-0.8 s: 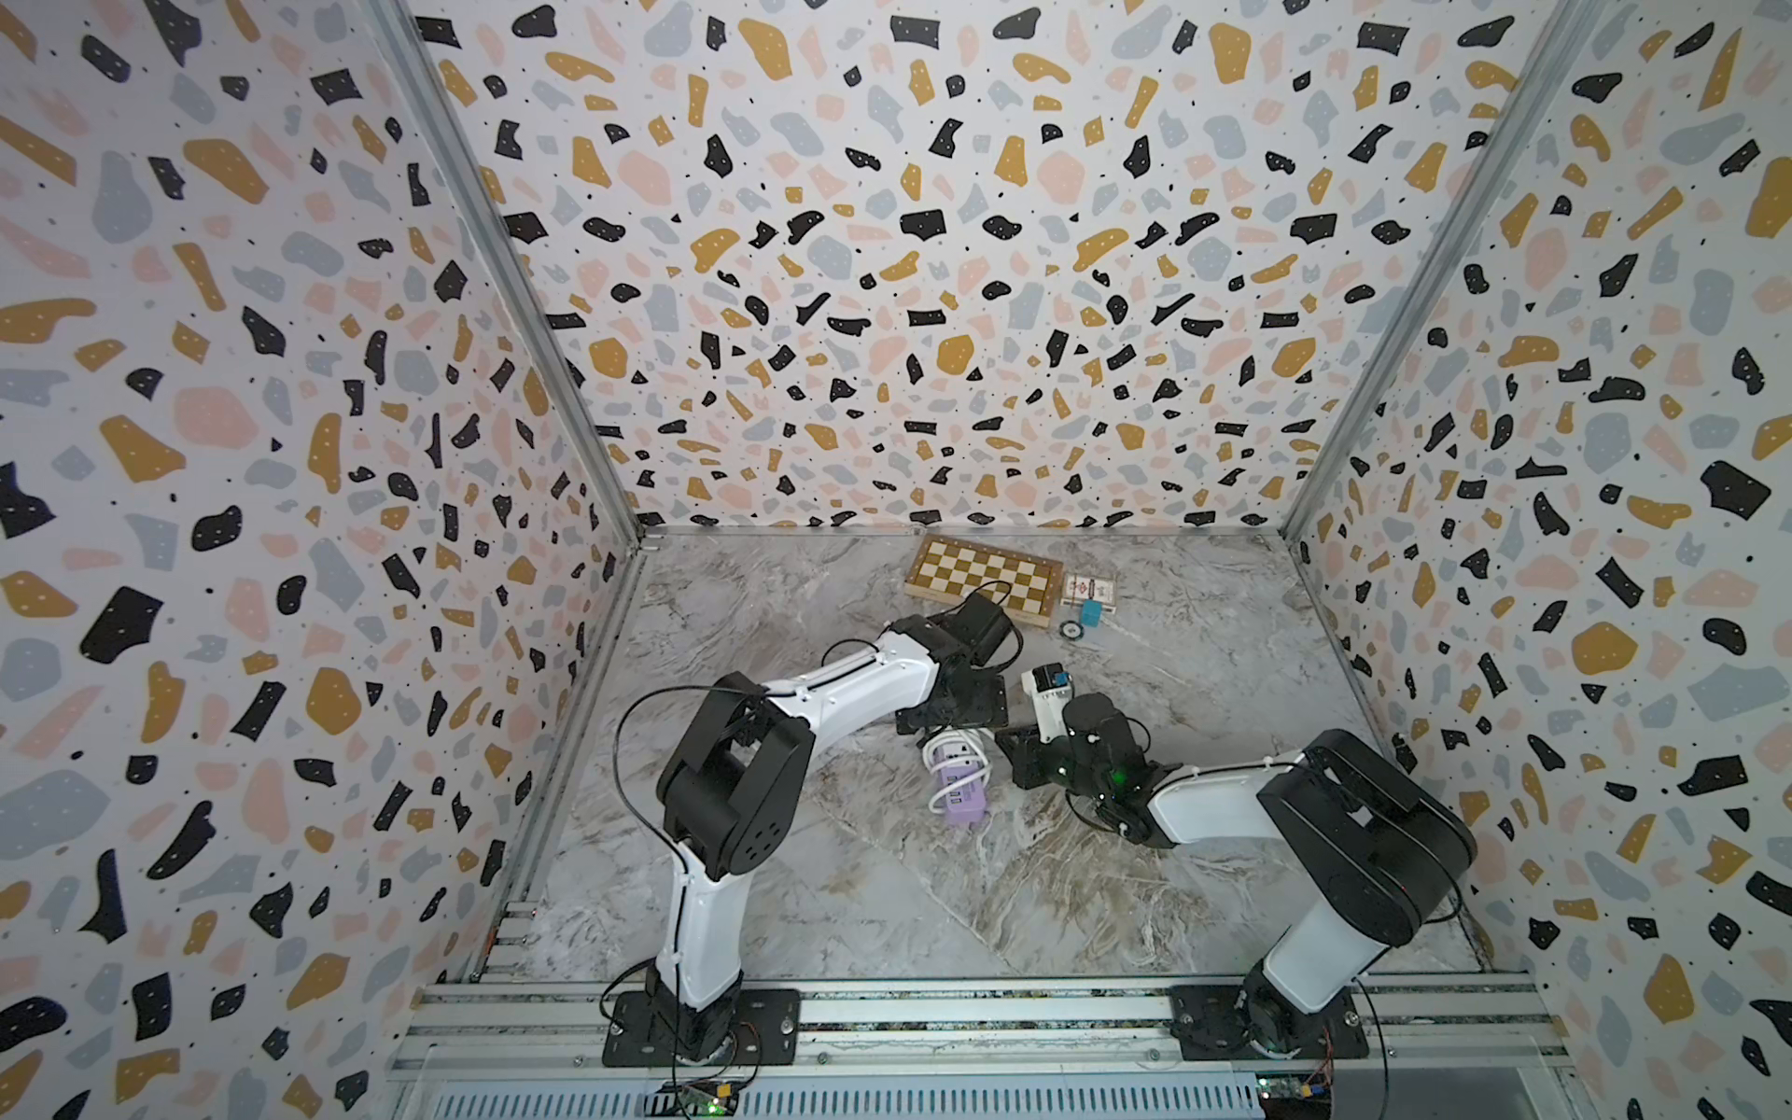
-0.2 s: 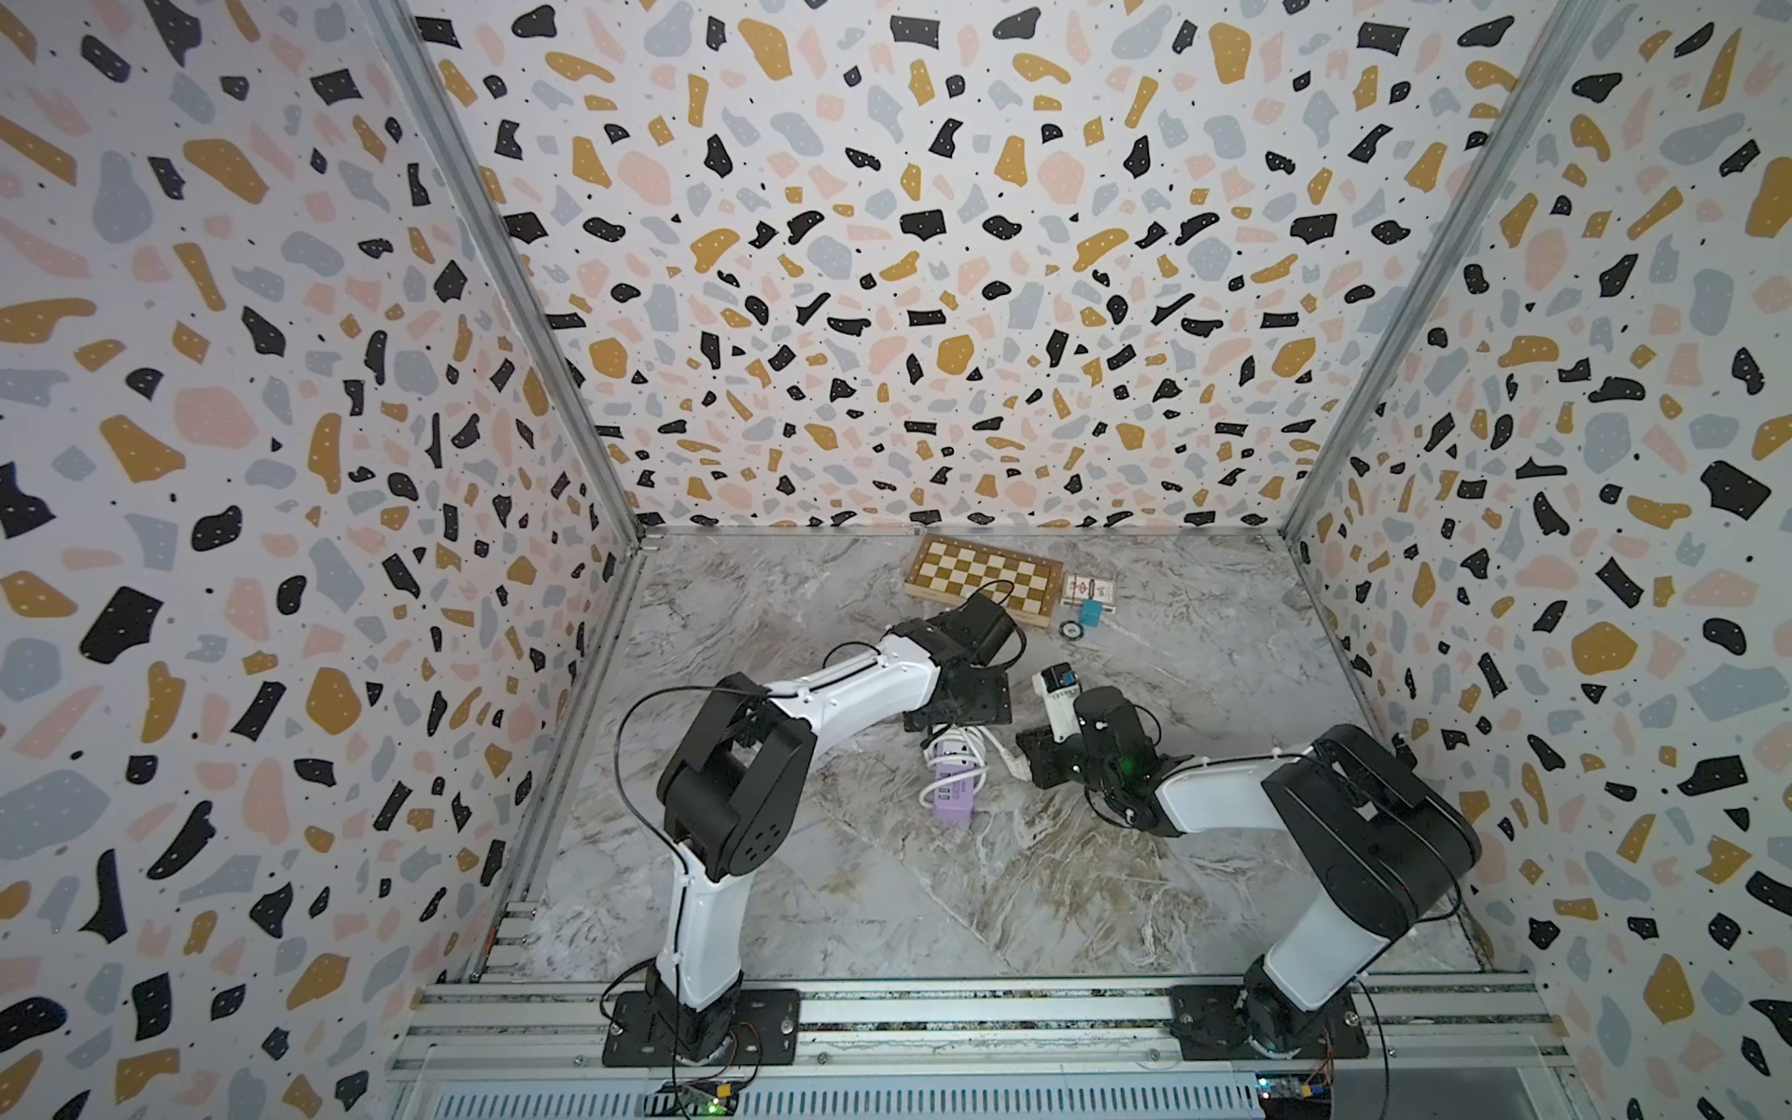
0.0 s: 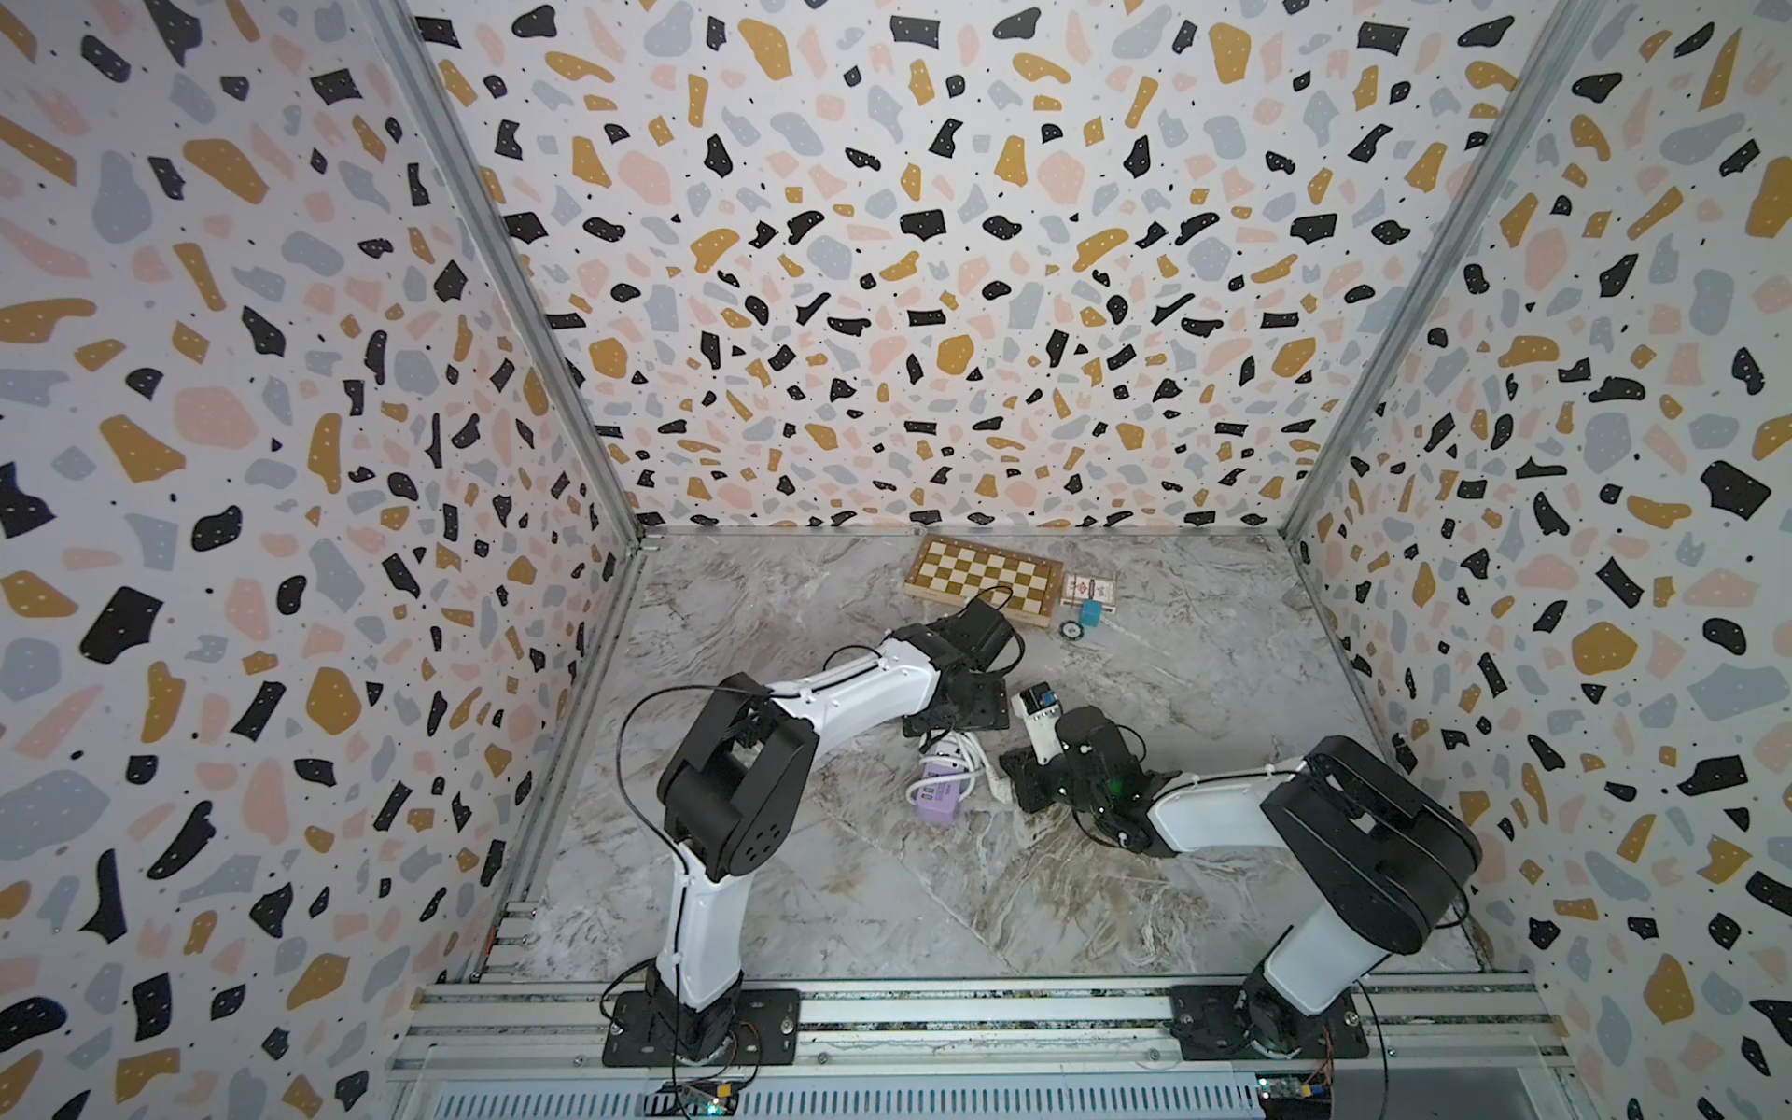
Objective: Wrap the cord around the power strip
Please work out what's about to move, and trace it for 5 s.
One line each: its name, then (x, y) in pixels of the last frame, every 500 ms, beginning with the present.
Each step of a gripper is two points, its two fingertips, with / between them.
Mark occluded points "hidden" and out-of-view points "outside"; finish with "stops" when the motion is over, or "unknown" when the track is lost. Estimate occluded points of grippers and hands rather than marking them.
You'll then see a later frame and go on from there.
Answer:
robot's left gripper: (931, 722)/(995, 718) (933, 728)/(996, 725) (935, 711)/(997, 729) (942, 737)/(998, 781) (943, 737)/(994, 786) (945, 735)/(989, 776) (945, 732)/(988, 769) (939, 730)/(993, 773) (938, 713)/(996, 757) (783, 652)/(861, 662) (653, 721)/(726, 703)
robot's right gripper: (1001, 762)/(1006, 759) (1002, 793)/(1008, 791) (1013, 789)/(1021, 786) (1037, 791)/(1066, 779) (1038, 793)/(1071, 777) (1041, 795)/(1074, 779) (1042, 792)/(1074, 777) (1045, 786)/(1079, 770) (1051, 785)/(1088, 767) (1137, 685)/(1208, 681) (1175, 708)/(1246, 710)

